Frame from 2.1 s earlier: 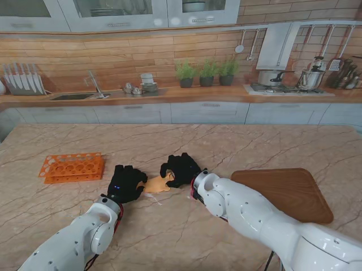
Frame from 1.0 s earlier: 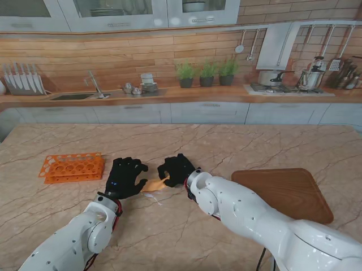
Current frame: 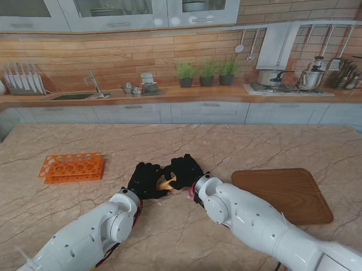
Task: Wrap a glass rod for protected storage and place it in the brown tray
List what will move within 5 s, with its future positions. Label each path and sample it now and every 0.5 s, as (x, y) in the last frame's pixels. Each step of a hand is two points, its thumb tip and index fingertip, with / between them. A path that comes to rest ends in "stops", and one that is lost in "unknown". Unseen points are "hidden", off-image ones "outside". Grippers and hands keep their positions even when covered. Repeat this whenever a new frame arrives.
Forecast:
glass rod in orange cloth: (160, 185) (161, 183) (163, 182) (164, 181) (165, 179) (169, 181) (170, 181) (166, 179) (167, 182) stops
left hand: (168, 192)/(162, 172) (168, 189)/(164, 172) (168, 186)/(166, 172) (168, 183)/(169, 172) (169, 181)/(171, 171) (171, 184)/(171, 174) (172, 184)/(170, 173) (169, 183)/(166, 171) (175, 190)/(168, 174) (179, 193)/(169, 176) (180, 191)/(169, 176)
right hand: (171, 183)/(168, 178) (171, 183)/(169, 177) (172, 182)/(169, 176) (172, 181)/(170, 176) (172, 181)/(170, 173) (180, 178)/(178, 167) (193, 181)/(192, 170) (196, 189)/(195, 180) (195, 193)/(192, 182) (193, 191)/(193, 182) (192, 189)/(192, 181)

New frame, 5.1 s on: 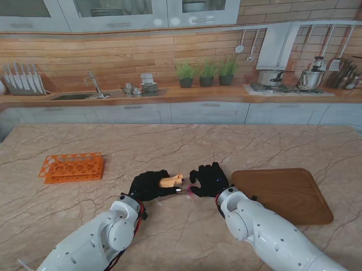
glass rod in orange cloth: (167, 182) (169, 180) (169, 178) (169, 179) (171, 182) (173, 184) (173, 185) (174, 186) stops
pink rubber band: (192, 190) (197, 191) (198, 193) (195, 191) (191, 185) (188, 183) stops
left hand: (180, 190)/(169, 176) (180, 183)/(169, 173) (180, 182)/(169, 172) (179, 183)/(169, 174) (179, 186)/(170, 176) (180, 188)/(172, 178) (181, 189)/(173, 179) (184, 191)/(174, 179) (187, 195)/(175, 180) (187, 192)/(174, 181) (185, 188)/(175, 182)
right hand: (191, 189)/(192, 181) (197, 192)/(194, 182) (197, 193)/(195, 185) (195, 189)/(194, 184) (190, 184)/(191, 178) (187, 182)/(188, 177) (187, 184)/(187, 178) stops

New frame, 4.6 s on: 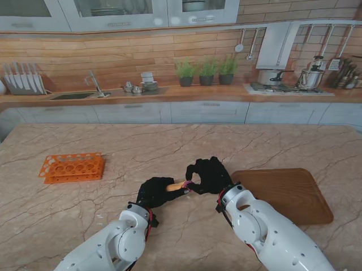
left hand: (187, 191)/(174, 181) (185, 187)/(175, 182) (185, 187)/(176, 181) (185, 187)/(177, 182) (184, 188)/(176, 182) (184, 188)/(176, 182) (184, 189)/(177, 182) (186, 190)/(178, 181) stops
right hand: (188, 185)/(188, 179) (188, 186)/(189, 180) (190, 183)/(192, 178) (192, 181)/(195, 177) (192, 181)/(194, 178) (190, 182)/(193, 179) (189, 184)/(192, 180) (190, 183)/(193, 180) (193, 181)/(196, 179) (192, 182)/(195, 179) (189, 184)/(191, 180)

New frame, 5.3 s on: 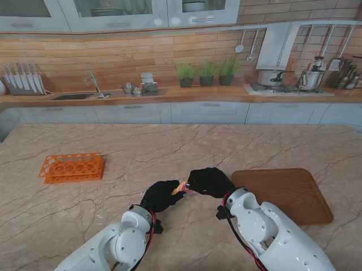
glass rod in orange cloth: (179, 190) (178, 190) (179, 191) (179, 190) (179, 191) (180, 192) (182, 193) (183, 195) (184, 197) (184, 196) (184, 192)
left hand: (184, 193)/(179, 182) (184, 194)/(180, 182) (192, 198)/(180, 183) (189, 194)/(181, 184) (188, 192)/(181, 185) (188, 193)/(182, 186) (189, 195)/(183, 188) (191, 198)/(185, 190) (193, 200)/(187, 192) (192, 198)/(187, 190) (193, 192)/(187, 186)
right hand: (187, 186)/(189, 182) (186, 188)/(188, 183) (188, 188)/(190, 183) (192, 188)/(193, 183) (192, 187)/(194, 182) (193, 186)/(194, 181) (195, 184)/(196, 180) (195, 184)/(196, 180) (193, 185)/(193, 182) (195, 187)/(193, 184) (196, 192)/(195, 185)

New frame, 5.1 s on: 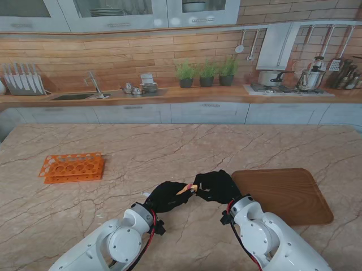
right hand: (196, 193)/(195, 185) (200, 192)/(199, 186) (199, 190)/(198, 181) (197, 189)/(195, 179) (195, 190)/(190, 180) (194, 190)/(187, 180) (194, 190)/(190, 180) (194, 191)/(192, 181) stops

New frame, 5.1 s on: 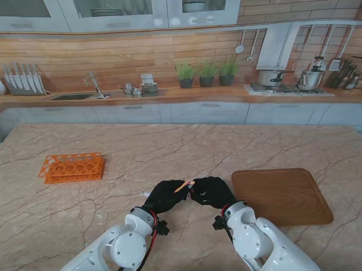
pink rubber band: (189, 187) (189, 186) (189, 186) (190, 186) (191, 186) (192, 185) (193, 184) (193, 184) stops
left hand: (189, 186)/(185, 181) (188, 184)/(182, 179) (188, 184)/(184, 177) (187, 184)/(188, 176) (190, 185)/(190, 176) (191, 187)/(192, 175) (193, 188)/(195, 176) (194, 189)/(197, 176) (195, 188)/(199, 175) (195, 187)/(198, 174) (196, 187)/(203, 169)

